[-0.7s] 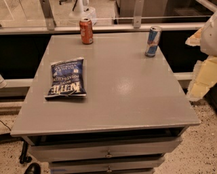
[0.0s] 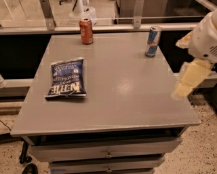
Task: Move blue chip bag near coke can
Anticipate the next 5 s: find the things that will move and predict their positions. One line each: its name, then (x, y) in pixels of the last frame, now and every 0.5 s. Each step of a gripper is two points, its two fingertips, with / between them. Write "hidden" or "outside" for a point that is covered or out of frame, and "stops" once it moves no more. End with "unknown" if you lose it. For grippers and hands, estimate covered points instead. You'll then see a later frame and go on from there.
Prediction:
blue chip bag: (67, 79) (67, 79) (67, 79) (67, 79) (67, 79) (67, 79) (66, 79) (69, 77) (77, 70) (85, 63) (94, 56)
robot gripper with yellow fingers: (174, 97)/(177, 45) (133, 92)/(145, 52) (103, 85)/(123, 53) (83, 78)/(107, 53) (69, 77)/(95, 57) (64, 82)/(87, 62) (62, 82)/(79, 68) (66, 78)/(76, 71) (77, 71)/(83, 67) (86, 64)/(90, 61) (94, 56)/(97, 54)

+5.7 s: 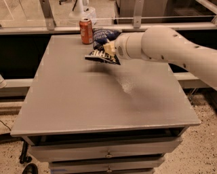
blue chip bag: (105, 46) (106, 41) (107, 37) (105, 37) (102, 38) (102, 38) stops
robot gripper with yellow fingers: (104, 46)/(107, 43) (105, 42)/(108, 39) (106, 37)/(109, 35) (104, 37)/(107, 35) (102, 37)/(105, 35) (101, 38)/(105, 35) (94, 41)/(107, 33) (88, 44)/(111, 32) (92, 47)/(118, 33) (98, 60)/(128, 40) (104, 68)/(135, 42)

